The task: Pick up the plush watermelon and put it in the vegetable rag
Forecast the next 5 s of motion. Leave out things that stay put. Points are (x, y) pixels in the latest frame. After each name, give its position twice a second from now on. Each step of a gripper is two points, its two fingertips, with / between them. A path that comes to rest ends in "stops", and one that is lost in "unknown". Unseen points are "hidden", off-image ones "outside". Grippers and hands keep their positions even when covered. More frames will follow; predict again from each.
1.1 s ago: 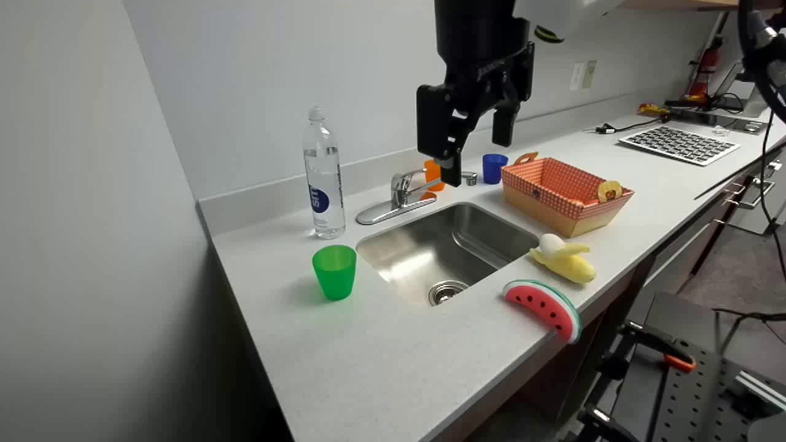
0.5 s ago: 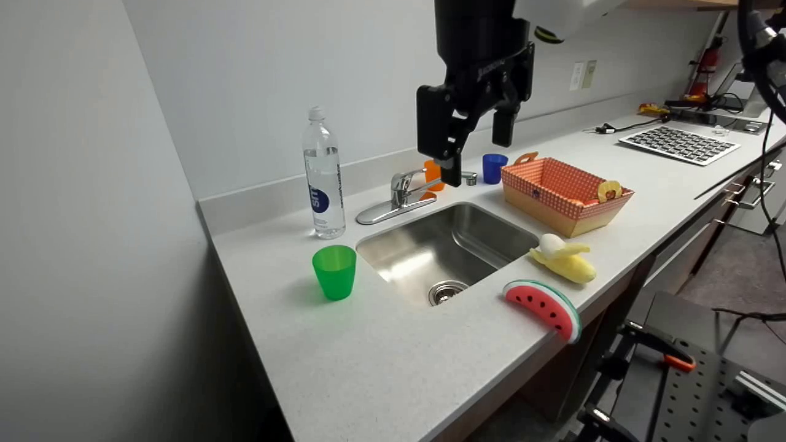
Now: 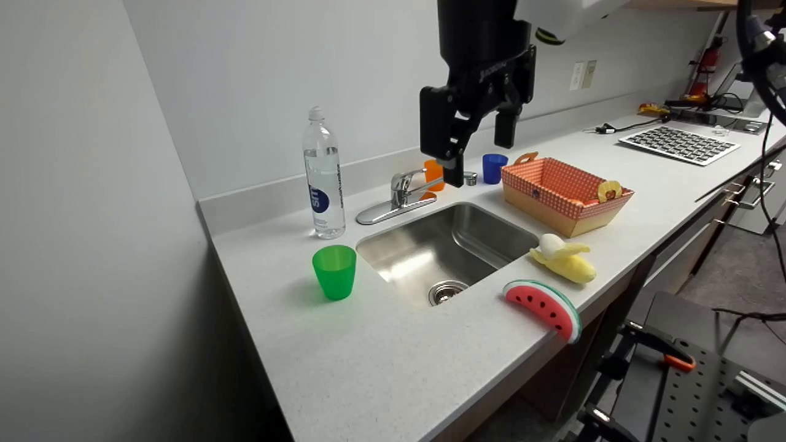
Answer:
gripper: (502, 147)/(456, 182) (517, 168)/(474, 205) (528, 211)/(486, 246) (554, 242)/(513, 277) (580, 254)/(542, 290) (584, 263)/(547, 299) (561, 256)/(520, 287) (560, 254)/(518, 284) (562, 259)/(521, 288) (573, 274)/(533, 303) (568, 284)/(532, 312)

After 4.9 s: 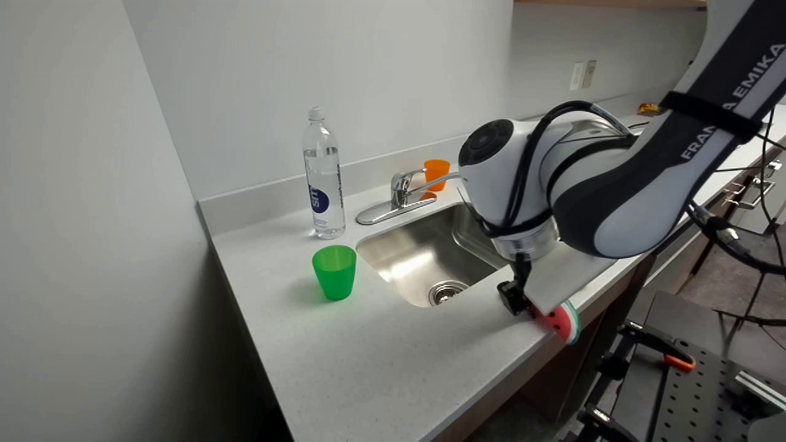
plush watermelon slice: (548, 311) (537, 287) (526, 264) (521, 230) (517, 195) (528, 176) (548, 162) (567, 162) (578, 167) (576, 181) (575, 189)
gripper: (570, 283)/(532, 312) (547, 282)/(531, 294) (522, 253)/(518, 256) (513, 217)/(508, 219) (518, 188)/(514, 189) (532, 166)/(528, 167) (554, 155)/(549, 156) (577, 153)/(572, 154) (590, 157)/(585, 158) (595, 157)/(573, 163) (586, 146)/(546, 158)

